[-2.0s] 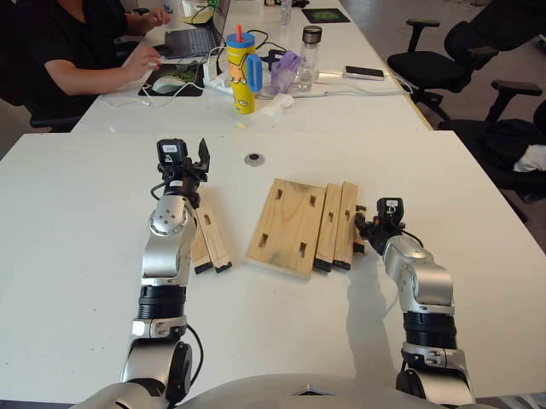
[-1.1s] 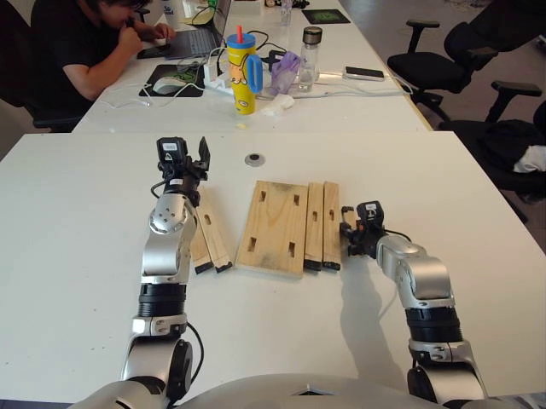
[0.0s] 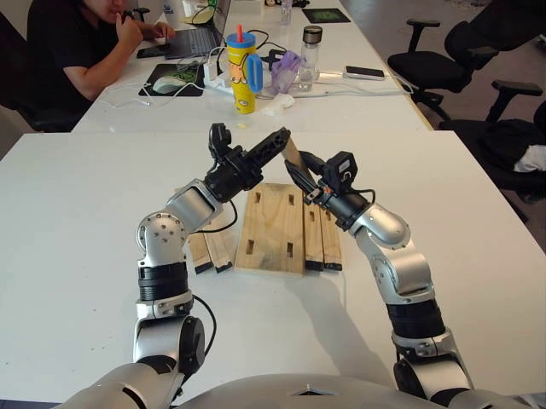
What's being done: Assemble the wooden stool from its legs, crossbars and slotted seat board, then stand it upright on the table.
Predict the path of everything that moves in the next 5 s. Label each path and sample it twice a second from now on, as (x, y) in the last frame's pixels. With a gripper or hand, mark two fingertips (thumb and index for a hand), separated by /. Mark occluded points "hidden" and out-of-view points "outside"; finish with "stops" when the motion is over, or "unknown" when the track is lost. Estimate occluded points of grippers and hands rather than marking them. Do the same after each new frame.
short wooden crossbar: (299, 166) (294, 171) (293, 170) (253, 154) (187, 196) (181, 209) (183, 206) stops
slotted wooden leg: (212, 228) (212, 228) (212, 228) (212, 228) (212, 228) (212, 228) (213, 228) (211, 228) (210, 228) (206, 228) (189, 233)
slotted wooden leg: (194, 229) (194, 229) (194, 229) (194, 229) (194, 229) (194, 229) (194, 229) (192, 229) (192, 229) (189, 230) (171, 233)
left gripper: (282, 129)/(290, 131) (282, 133)/(292, 132) (279, 133)/(285, 135) (231, 123)/(237, 125) (158, 176)/(164, 176) (151, 189)/(157, 189) (154, 186)/(160, 186) (152, 188)/(158, 188) (159, 185)/(165, 185) (163, 180)/(169, 180) (168, 180)/(174, 181)
right gripper: (285, 161)/(300, 152) (280, 166)/(295, 157) (280, 166)/(295, 157) (308, 193)/(322, 182) (334, 184)/(350, 177) (328, 184)/(344, 177) (320, 183)/(335, 175) (313, 182)/(329, 175) (310, 183)/(326, 175) (311, 188)/(326, 181) (312, 196)/(328, 188)
hand on the left: (118, 15)/(128, 17) (125, 38)/(133, 40) (119, 38)/(129, 39) (119, 38)/(129, 40) (124, 38)/(133, 40) (131, 38)/(140, 39) (142, 39)/(150, 42) (146, 41)/(155, 43) (147, 42)/(155, 44) (143, 44)/(151, 47) (143, 44)/(151, 47)

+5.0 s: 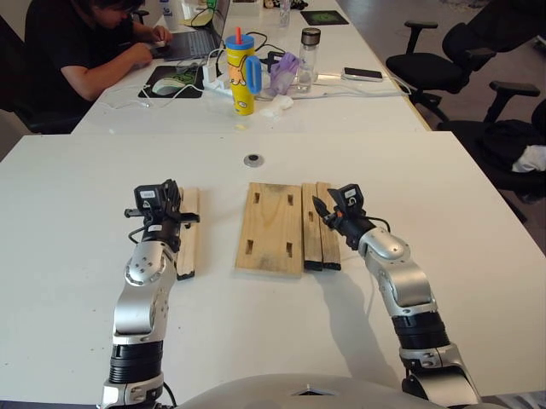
left gripper: (168, 180)/(174, 181) (171, 181)/(177, 181) (158, 157)/(170, 158) (149, 128)/(167, 127) (169, 141)/(182, 138) (174, 144)/(182, 142) (161, 118)/(167, 117) (172, 135)/(182, 134) (142, 105)/(164, 104) (160, 155)/(178, 153) (175, 194)/(189, 193)
right gripper: (312, 196)/(328, 188) (311, 193)/(327, 186) (309, 195)/(324, 187) (305, 195)/(321, 188) stops
hand on the left: (143, 44)/(151, 47) (142, 43)/(150, 46) (143, 42)/(150, 45) (144, 42)/(152, 45) (145, 42)/(153, 46) (132, 43)/(139, 47) (86, 83)/(93, 93) (59, 118)/(62, 129) (43, 122)/(42, 131) outside outside
hand on the right: (158, 40)/(164, 40) (158, 40)/(164, 40) (159, 39)/(164, 39) (159, 38)/(165, 38) (157, 38)/(163, 38) (160, 38)/(166, 38) (161, 38)/(168, 38) (152, 32)/(157, 30) (124, 12)/(122, 2) outside outside

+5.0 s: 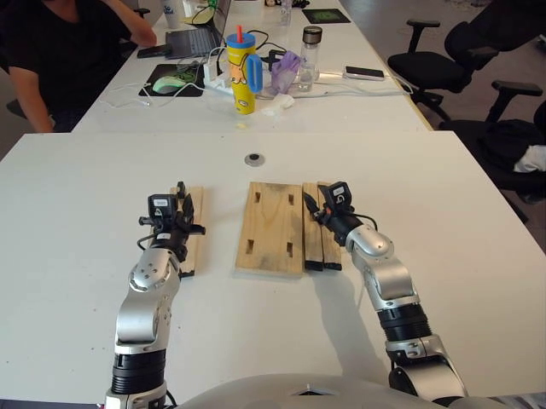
short wooden crossbar: (185, 204) (197, 186) (241, 130) (262, 134) (273, 134) (275, 133) (305, 139) (331, 139) (325, 141) (308, 162) (292, 183)
slotted wooden leg: (190, 232) (208, 214) (266, 166) (291, 174) (304, 177) (307, 177) (336, 180) (362, 172) (359, 169) (347, 183) (333, 194)
left gripper: (174, 195)/(189, 193) (189, 171)/(196, 173) (231, 116)/(238, 116) (251, 114)/(258, 115) (261, 111)/(268, 113) (258, 99)/(266, 103) (241, 102)/(249, 104) (256, 185)/(261, 201) (278, 247)/(280, 277) (276, 242)/(279, 269) (275, 238)/(279, 264)
right gripper: (303, 192)/(318, 185) (310, 186)/(326, 181) (316, 166)/(328, 166) (323, 149)/(344, 139) (326, 142)/(344, 131) (327, 142)/(338, 136) (355, 149)/(366, 144) (382, 146)/(386, 142) (377, 142)/(377, 142) (357, 153)/(358, 160) (336, 166)/(335, 179)

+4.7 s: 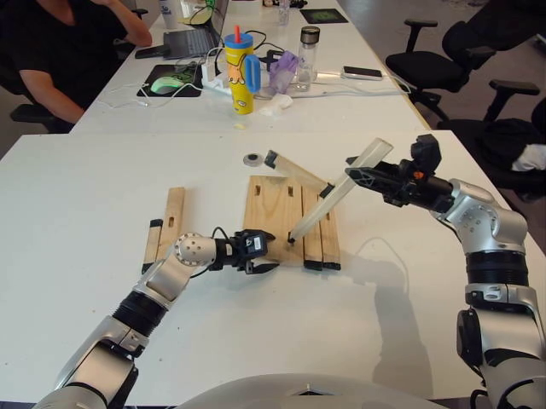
slotted wooden seat board: (272, 220) (272, 221) (271, 221) (273, 221) (273, 216) (263, 209) (251, 205) stops
short wooden crossbar: (299, 175) (285, 189) (271, 204) (267, 212) (272, 208) (264, 200) (251, 194) (248, 193) (246, 194) stops
slotted wooden leg: (340, 190) (327, 198) (313, 206) (310, 210) (315, 203) (305, 192) (291, 185) (288, 183) (286, 185) stops
left gripper: (276, 238)/(280, 264) (274, 238)/(279, 265) (272, 239)/(277, 265) (275, 238)/(282, 263) (277, 233)/(290, 255) (268, 226)/(283, 245) (257, 221)/(270, 239) stops
right gripper: (346, 160)/(346, 170) (327, 171)/(325, 186) (308, 182)/(305, 203) (296, 193)/(292, 217) (318, 192)/(311, 215) (332, 163)/(322, 176) (282, 112)/(275, 114) (333, 139)/(327, 150) (327, 208)/(310, 215) (317, 227)/(298, 232) (312, 233)/(294, 239)
hand on the right: outside outside outside (84, 7)/(81, 2) (84, 13)/(79, 4) (74, 15)/(68, 3) (72, 15)/(66, 3) (75, 10)/(71, 1) (77, 11)/(70, 2) stops

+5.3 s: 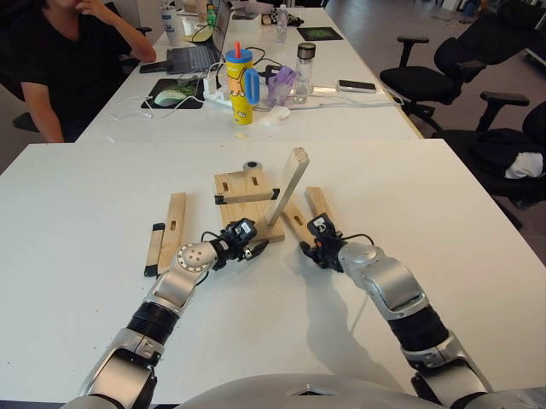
short wooden crossbar: (247, 197) (250, 197) (250, 195) (250, 194) (250, 194) (250, 194) (250, 194) (250, 194) (250, 194) (251, 194) (266, 190)
slotted wooden leg: (288, 187) (290, 187) (292, 186) (293, 185) (293, 185) (293, 185) (293, 185) (293, 185) (293, 185) (294, 185) (305, 175)
slotted wooden leg: (304, 228) (314, 220) (330, 181) (344, 103) (308, 171) (304, 238) (300, 247) (301, 253) (264, 254) (193, 221) (176, 200)
slotted wooden leg: (329, 228) (337, 225) (340, 222) stops
left gripper: (255, 223)/(269, 241) (257, 223)/(271, 241) (256, 228)/(268, 249) (269, 231)/(282, 256) (271, 222)/(286, 246) (248, 195)/(273, 209) (273, 206)/(278, 223) (275, 215)/(280, 228) (241, 225)/(246, 234) (176, 197)/(181, 207) (161, 178)/(167, 189)
right gripper: (315, 236)/(300, 243) (322, 224)/(308, 230) (337, 189)/(321, 191) (357, 134)/(340, 138) (334, 193)/(325, 210) (325, 245)/(322, 267) (321, 252)/(319, 276) (320, 256)/(318, 280) (323, 225)/(321, 238) (285, 217)/(273, 225) (276, 209)/(261, 215)
hand on the right: (80, 13)/(76, 3) (83, 13)/(78, 2) (87, 6)/(82, 0) (91, 4)/(85, 0) stops

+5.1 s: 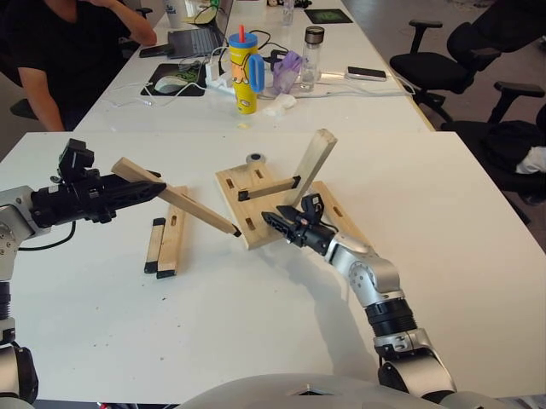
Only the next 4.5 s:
short wooden crossbar: (270, 189) (270, 190) (270, 190) (270, 190) (271, 190) (276, 190) (276, 190) (278, 190) stops
slotted wooden leg: (176, 197) (190, 195) (204, 195) (211, 197) (220, 195) (238, 195) (239, 196) (241, 195) stops
left gripper: (160, 175)/(166, 186) (177, 174)/(184, 186) (192, 174)/(200, 188) (203, 176)/(211, 193) (215, 174)/(224, 193) (238, 172)/(247, 190) (241, 175)/(250, 194) (243, 174)/(253, 193) (246, 173)/(255, 191) (247, 172)/(257, 190)
right gripper: (276, 207)/(261, 212) (276, 213)/(261, 222) (275, 218)/(260, 230) (275, 219)/(260, 232) (275, 220)/(260, 234) (276, 224)/(261, 239) (276, 220)/(262, 233) (277, 198)/(265, 206) (277, 176)/(269, 179) (278, 158)/(272, 158)
hand on the right: (92, 3)/(87, 0) (89, 4)/(82, 0) (87, 5)/(78, 0) (85, 6)/(75, 1) (86, 8)/(76, 2) (90, 14)/(84, 3) (90, 14)/(84, 3) (91, 13)/(87, 3) (93, 13)/(89, 3) (94, 12)/(91, 3)

